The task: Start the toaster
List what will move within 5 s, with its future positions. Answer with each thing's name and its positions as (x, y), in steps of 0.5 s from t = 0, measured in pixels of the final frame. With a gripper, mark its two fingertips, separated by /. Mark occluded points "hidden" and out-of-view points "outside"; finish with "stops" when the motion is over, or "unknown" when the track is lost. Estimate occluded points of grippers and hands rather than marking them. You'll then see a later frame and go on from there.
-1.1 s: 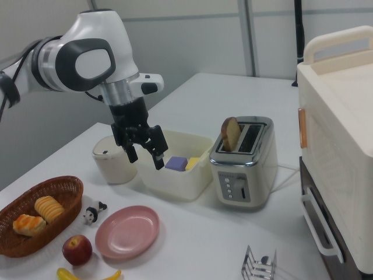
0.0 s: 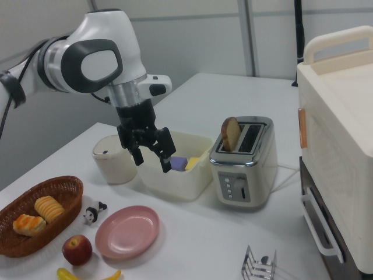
toaster lever: (240, 183) (240, 183) (240, 183) (240, 183) (240, 184) (240, 185) (240, 186) (241, 195) (241, 200) (241, 196) (240, 190)
gripper: (168, 170)/(142, 164) (163, 172)/(144, 167) (152, 171)/(151, 171) (184, 164)/(184, 164) (229, 173)/(229, 173) (239, 185)/(238, 185) (243, 188)/(242, 188) (243, 195)/(243, 195) (245, 202)/(245, 202) (243, 195)/(243, 195) (212, 178)/(212, 178)

